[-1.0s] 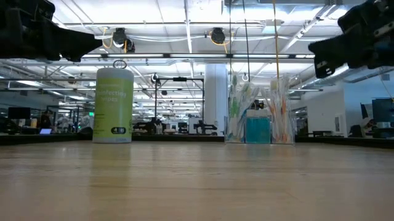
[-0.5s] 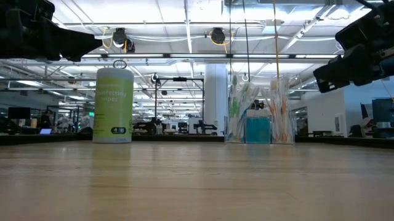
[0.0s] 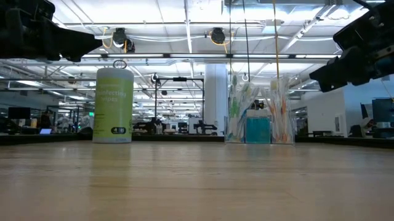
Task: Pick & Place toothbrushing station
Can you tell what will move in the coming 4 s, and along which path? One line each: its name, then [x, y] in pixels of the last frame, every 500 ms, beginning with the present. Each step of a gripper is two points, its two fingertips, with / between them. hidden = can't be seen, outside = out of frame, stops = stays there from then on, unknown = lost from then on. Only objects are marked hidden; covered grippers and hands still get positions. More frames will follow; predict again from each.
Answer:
robot's right gripper: [315, 79]/[314, 79] [314, 79]/[314, 79] [315, 65]/[315, 65] [314, 49]/[313, 49] [315, 69]/[315, 69] stops

